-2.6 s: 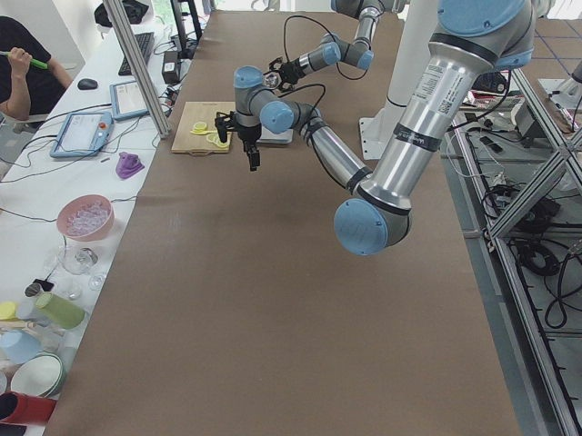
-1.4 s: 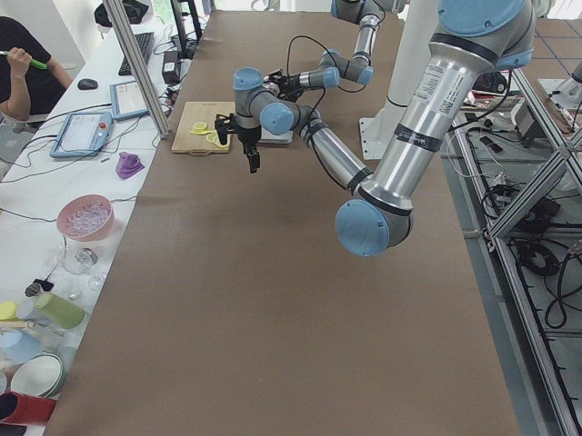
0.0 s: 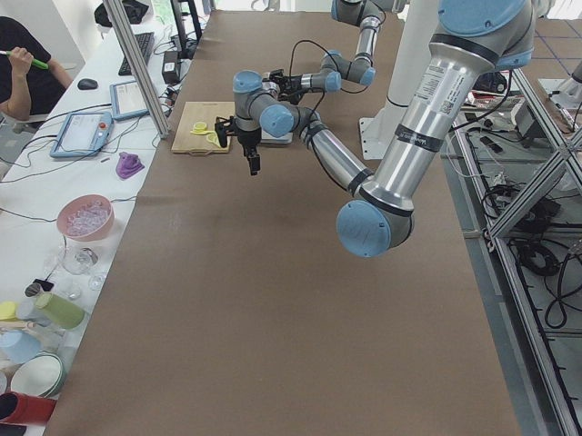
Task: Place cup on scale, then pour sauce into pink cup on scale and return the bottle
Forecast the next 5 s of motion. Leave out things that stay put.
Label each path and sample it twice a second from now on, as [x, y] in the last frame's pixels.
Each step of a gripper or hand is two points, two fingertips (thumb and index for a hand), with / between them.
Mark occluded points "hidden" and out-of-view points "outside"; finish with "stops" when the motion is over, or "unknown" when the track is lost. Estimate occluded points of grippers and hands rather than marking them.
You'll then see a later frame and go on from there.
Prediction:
clear glass sauce bottle: [269, 83] [269, 82] [269, 81] [269, 81] [269, 80] [269, 80] [268, 78] [265, 71] [262, 65] [255, 63] [250, 64]
robot's right gripper: [268, 92]/[264, 80] [268, 90]/[263, 79] [267, 89]/[263, 78] [267, 88]/[263, 77] [268, 91]/[264, 79] [267, 94]/[263, 80] [265, 89]/[262, 75] [265, 86]/[263, 73] [259, 77]/[258, 66] [250, 70]/[250, 61] [244, 68]/[245, 60]

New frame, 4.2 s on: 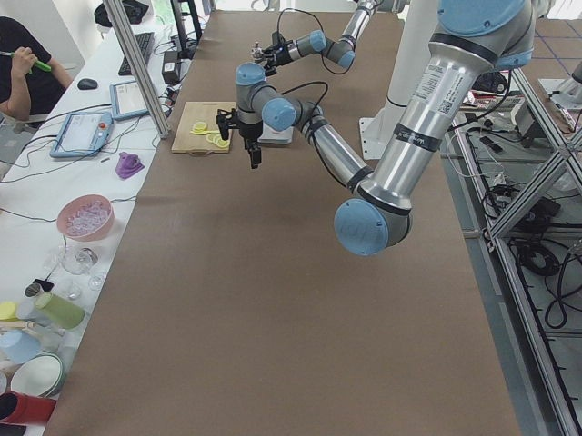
clear glass sauce bottle: [260, 62] [252, 63] [250, 65] stops
robot's right gripper: [255, 72]/[255, 62] [247, 69]/[247, 61] [245, 68]/[246, 61] [246, 71]/[247, 63] [246, 72]/[247, 64] [246, 72]/[247, 63] [247, 72]/[248, 61] [250, 68]/[252, 58] [257, 68]/[258, 59] [270, 63]/[270, 54] [284, 45]/[283, 38]

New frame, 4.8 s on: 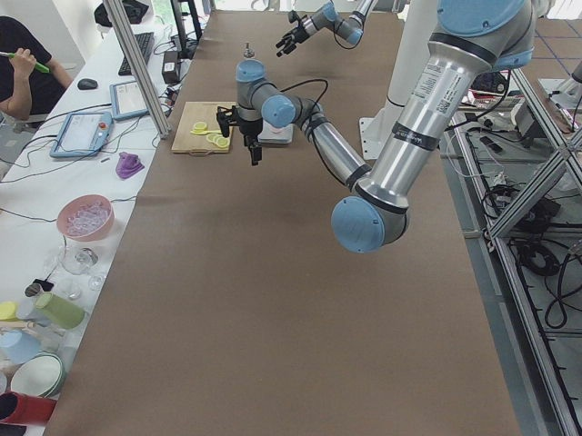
person's hand: [30, 54]/[35, 61] [33, 55]/[37, 61] [35, 55]/[40, 62] [37, 55]/[41, 62] [37, 55]/[42, 62] [33, 55]/[38, 61] [23, 54]/[28, 60] [13, 54]/[18, 59] [14, 52]/[20, 56] [23, 50]/[29, 53] [20, 53]/[23, 50]
robot's left gripper: [255, 165]/[248, 147] [255, 164]/[248, 147] [256, 162]/[249, 145] [256, 159]/[249, 141] [240, 164]/[237, 146] [208, 199]/[213, 179] [207, 249]/[215, 223] [222, 279]/[227, 248] [229, 291]/[234, 259] [232, 314]/[236, 281] [231, 322]/[235, 288]
robot's right gripper: [278, 55]/[277, 47] [285, 36]/[284, 30] [270, 15]/[270, 8] [258, 8]/[258, 0] [266, 9]/[264, 1] [281, 11]/[279, 3] [286, 16]/[285, 8] [288, 16]/[288, 10] [290, 12]/[291, 7] [293, 9]/[295, 4] [294, 12]/[296, 5]

